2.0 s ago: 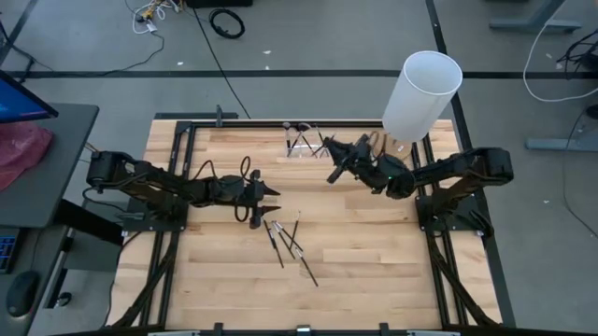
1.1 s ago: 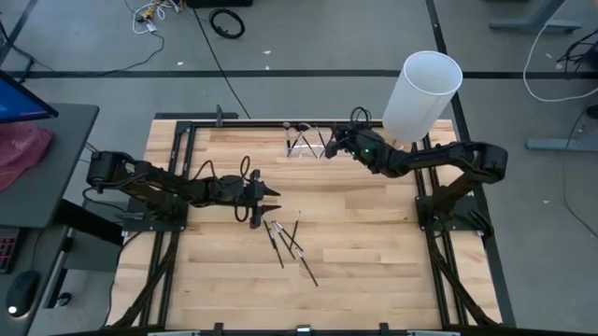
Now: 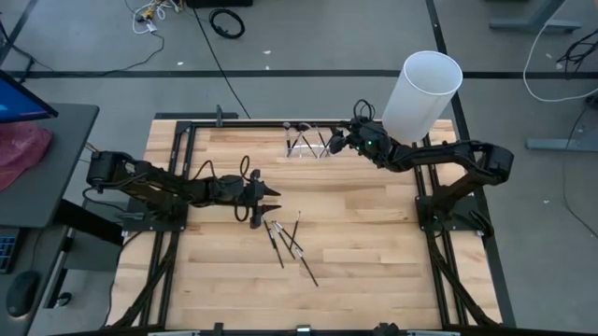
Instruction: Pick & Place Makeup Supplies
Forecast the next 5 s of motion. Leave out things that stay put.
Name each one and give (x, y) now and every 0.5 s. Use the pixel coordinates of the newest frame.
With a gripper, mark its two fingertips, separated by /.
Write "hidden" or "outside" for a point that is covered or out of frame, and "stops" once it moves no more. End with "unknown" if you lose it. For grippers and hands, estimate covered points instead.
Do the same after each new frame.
fine-tipped black makeup brush: (295, 231) (295, 231) (298, 230) (301, 229) (307, 225) (314, 220) (322, 217) (318, 205) (291, 198) stops
pale-tipped black makeup brush: (289, 236) (289, 236) (291, 234) (294, 232) (303, 228) (315, 222) stops
robot's left gripper: (280, 195)/(281, 206) (279, 190)/(281, 201) (279, 188)/(280, 198) (279, 188)/(280, 199) (279, 188)/(280, 199) (279, 188)/(280, 199) (279, 188)/(281, 199) (278, 194)/(278, 205) (286, 195)/(286, 207) (291, 197)/(290, 206) (292, 202)/(291, 203)
robot's right gripper: (330, 127)/(341, 122) (310, 161)/(317, 153) (287, 246)/(288, 239) (293, 247)/(293, 247) (306, 222)/(306, 221) (314, 211)/(322, 204) (319, 213)/(319, 212) (303, 200)/(303, 200) (278, 192)/(278, 192) stops

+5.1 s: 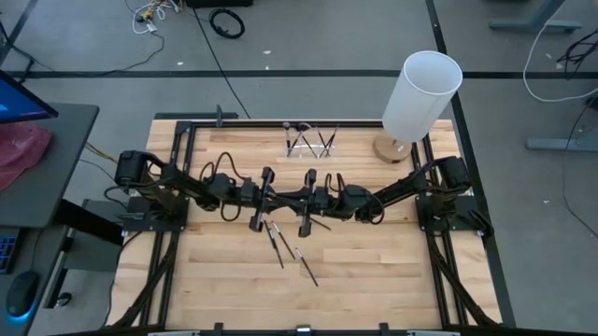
fine-tipped black makeup brush: (287, 198) (291, 214) (290, 213) (289, 212) (292, 207) (307, 182) (322, 156) (332, 137) (322, 141) stops
robot's left gripper: (292, 202)/(291, 203) (287, 208)/(287, 208) stops
robot's right gripper: (276, 196)/(276, 195) (276, 213)/(277, 206) (275, 213)/(277, 204) (282, 210)/(284, 203) (273, 209)/(274, 197) (275, 200)/(275, 199) (320, 149)/(321, 148) (331, 127)/(331, 127) (321, 133)/(324, 131) (322, 132)/(332, 127) (302, 165)/(307, 157)

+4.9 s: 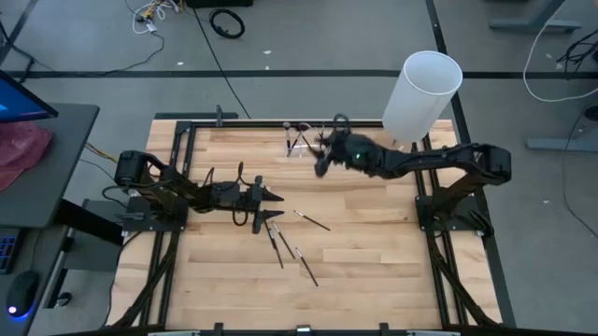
pale-tipped black makeup brush: (312, 220) (312, 220) (312, 216) (310, 206) (300, 199) (298, 201) (296, 203) (294, 204) (293, 206) (292, 207) (297, 197)
robot's left gripper: (284, 201)/(284, 212) (284, 200)/(284, 212) (284, 200)/(284, 211) (284, 202)/(284, 213) (286, 197)/(285, 210) (289, 191)/(288, 200) (290, 202)/(289, 203) stops
robot's right gripper: (307, 147)/(314, 139) (304, 221)/(307, 212) (310, 218)/(311, 217) (301, 205)/(301, 205) (290, 196)/(290, 196) (289, 200)/(289, 200) (288, 204)/(289, 202) (299, 205)/(302, 195) (288, 212)/(289, 200) (285, 206)/(285, 205) (294, 202)/(294, 201)

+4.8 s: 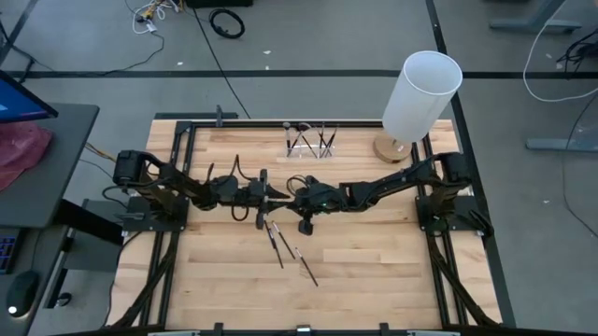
pale-tipped black makeup brush: (292, 209) (306, 180) (318, 139) (312, 134) (308, 141) stops
black and silver makeup brush: (306, 267) (306, 267) (306, 267) (306, 267) (306, 267) (306, 267) (306, 267) (306, 267) (306, 267) (311, 266) (316, 260)
robot's right gripper: (287, 206)/(287, 206) (305, 180)/(306, 180) (317, 127)/(318, 127) (311, 127)/(311, 127) (307, 134)/(309, 133) (307, 127)/(315, 123) (305, 144)/(311, 138) (297, 231)/(298, 222) (299, 266)/(299, 252) (304, 260)/(305, 249) (313, 250)/(314, 249)

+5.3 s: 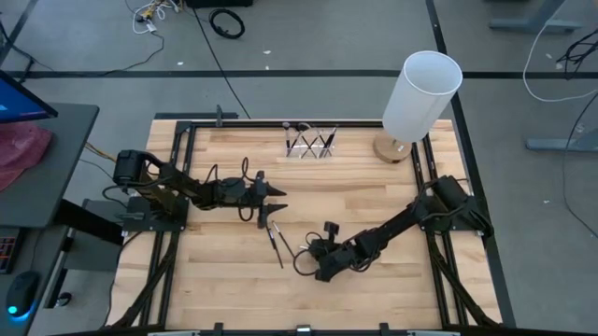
black and silver makeup brush: (320, 255) (315, 233) (309, 212) (304, 213) (299, 214) (297, 194) (294, 169) (291, 143) (291, 134) (294, 135) (297, 135)
robot's left gripper: (287, 195)/(287, 205) (289, 207)/(287, 218) (291, 197)/(288, 209) (292, 199)/(289, 211) (291, 210)/(290, 211) (296, 198)/(295, 199) (301, 144)/(301, 145) (297, 127)/(297, 128) (289, 126)/(290, 127) stops
robot's right gripper: (312, 246)/(312, 246) (303, 221)/(303, 220) (297, 205)/(297, 205) (291, 210)/(291, 210) (291, 211)/(291, 210) (314, 214)/(318, 206) (324, 209)/(329, 202) stops

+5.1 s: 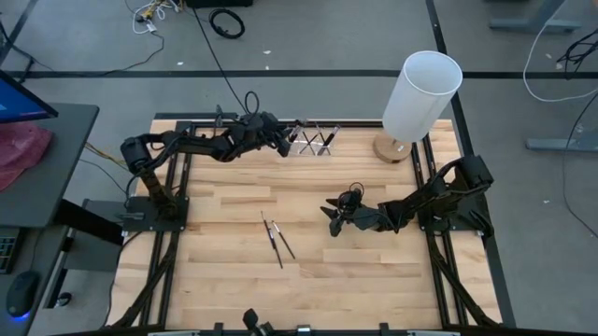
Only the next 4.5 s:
robot's left gripper: (288, 127)/(291, 131) (287, 125)/(291, 130) (270, 137)/(274, 143) (263, 169)/(266, 174) (264, 177)/(268, 182) (264, 176)/(267, 182) (265, 175)/(268, 181) (268, 181)/(271, 187) (270, 188)/(272, 195) (269, 187)/(272, 193)
robot's right gripper: (320, 208)/(326, 201) (320, 208)/(326, 201) (320, 199)/(326, 193) (323, 172)/(326, 170) (330, 153)/(330, 153) (331, 151)/(331, 150) (307, 209)/(307, 209) (283, 250)/(286, 242) (278, 240)/(283, 231) (290, 237)/(291, 236)

